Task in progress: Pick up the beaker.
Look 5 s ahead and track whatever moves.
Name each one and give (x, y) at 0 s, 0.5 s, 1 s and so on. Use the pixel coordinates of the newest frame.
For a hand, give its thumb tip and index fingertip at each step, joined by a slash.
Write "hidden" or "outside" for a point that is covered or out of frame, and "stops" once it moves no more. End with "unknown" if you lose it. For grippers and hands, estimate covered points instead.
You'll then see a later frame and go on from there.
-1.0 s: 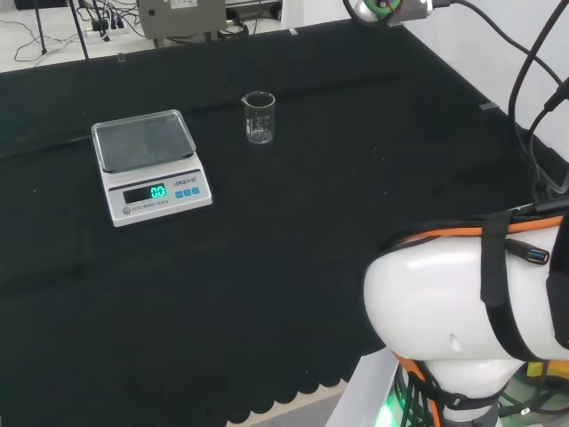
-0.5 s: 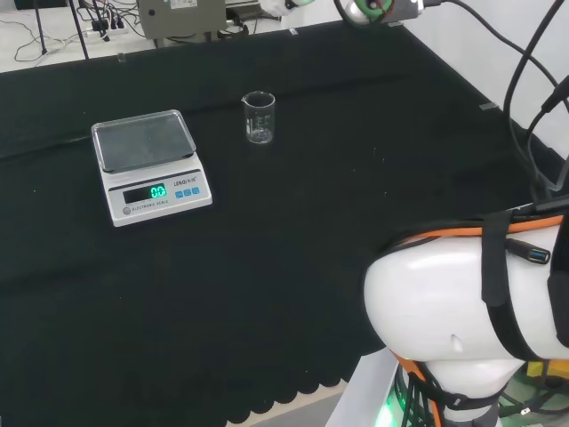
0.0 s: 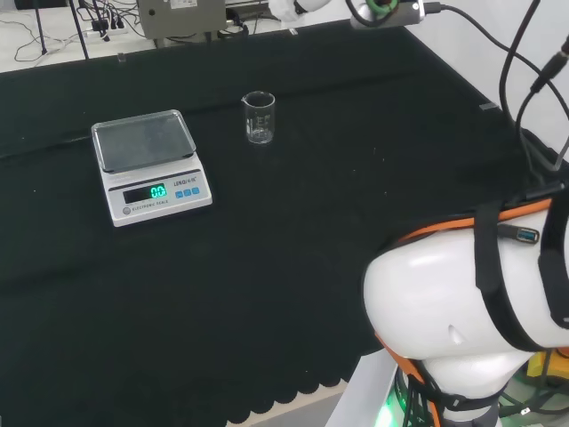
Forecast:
robot hand: (279, 12)/(283, 0) (306, 23)/(304, 0) (311, 25)/(308, 0) (293, 41)/(289, 3) (275, 57)/(272, 9) (261, 73)/(257, 27) (249, 88)/(244, 43) (247, 96)/(242, 55) (245, 114)/(240, 77) (248, 123)/(243, 91) (252, 132)/(247, 104)

